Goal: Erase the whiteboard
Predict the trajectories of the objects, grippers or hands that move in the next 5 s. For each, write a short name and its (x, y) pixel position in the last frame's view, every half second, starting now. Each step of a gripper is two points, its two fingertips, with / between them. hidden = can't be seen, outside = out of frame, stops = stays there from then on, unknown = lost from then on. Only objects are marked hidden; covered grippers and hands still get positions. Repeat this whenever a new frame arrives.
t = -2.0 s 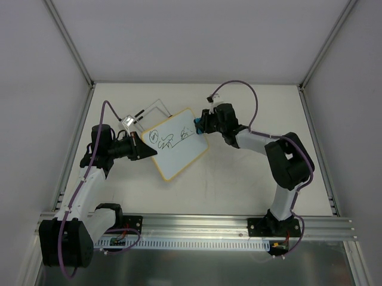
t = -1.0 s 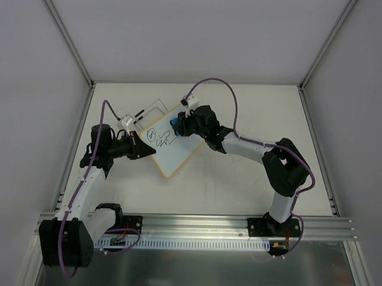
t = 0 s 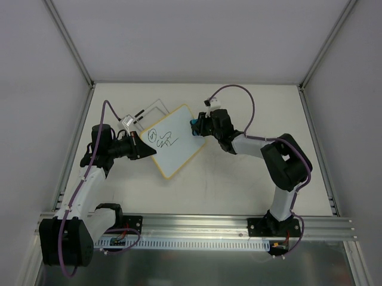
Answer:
yellow-framed whiteboard: (174, 140) (174, 140) (174, 140) (173, 140) (171, 139) stops
blue eraser: (195, 127) (178, 123) (173, 127) (174, 133) (161, 140) (171, 140) (177, 141) (158, 147) (153, 145) (150, 142) (150, 140)
robot's right gripper: (193, 127)/(196, 126) (171, 122)/(175, 121) (172, 129)/(176, 127) (174, 133)/(178, 131) (155, 144)/(159, 141) (176, 139)/(180, 137) (175, 142)/(179, 140) (156, 150)/(160, 147) (151, 147)/(155, 144) (149, 144)/(152, 140) (154, 131)/(157, 128)

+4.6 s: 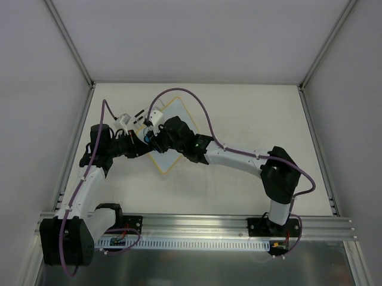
yellow-framed whiteboard: (168, 134) (170, 137) (172, 139) (174, 141) (174, 142) (175, 141) (176, 141) (175, 138) (171, 132) (167, 129) (162, 119)
blue eraser: (149, 141) (150, 139) (150, 137) (152, 137) (163, 143) (194, 142) (213, 144) (234, 148) (240, 153) stops
robot's left gripper: (153, 148)/(153, 148) (155, 150)/(155, 150) (155, 151)/(155, 151) (155, 153)/(155, 153) (155, 153)/(155, 153) (156, 152)/(156, 152) (157, 152)/(157, 152) (155, 150)/(155, 150) (151, 147)/(151, 147) (149, 147)/(149, 147) (144, 138)/(144, 138)
robot's right gripper: (149, 144)/(152, 140) (158, 127)/(162, 124) (160, 126)/(164, 123) (149, 140)/(153, 137) (162, 145)/(166, 142) (189, 141)/(193, 139) (211, 142)/(215, 142) (233, 141)/(238, 141) (236, 153)/(244, 153) (231, 153)/(250, 153) (238, 146)/(258, 145)

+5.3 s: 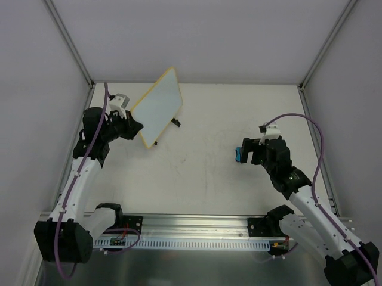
yellow-framed whiteboard: (158, 108) (150, 102) (154, 108) (151, 105) (153, 110) (153, 112) (153, 113) (152, 114) (150, 116) stops
robot's left gripper: (142, 124)/(142, 124) (133, 117)/(133, 117) (134, 120)/(134, 120) (131, 118)/(131, 118) (132, 122)/(132, 122) (129, 125)/(132, 125) (132, 127)/(132, 127) (131, 129)/(131, 129) (128, 132)/(130, 132) (124, 133)/(132, 132) (114, 132)/(128, 128)

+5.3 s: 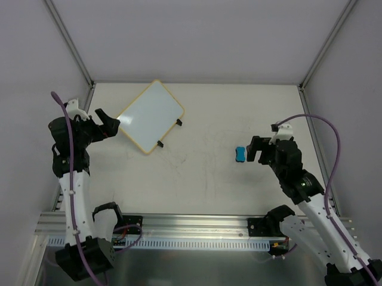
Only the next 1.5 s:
robot's left gripper: (99, 124)/(118, 120) (97, 127)/(120, 126) (80, 139)/(109, 139) (75, 142)/(104, 142)
robot's right gripper: (247, 147)/(269, 147) (290, 140)/(317, 144) (293, 143)/(321, 146) (287, 142)/(315, 143)

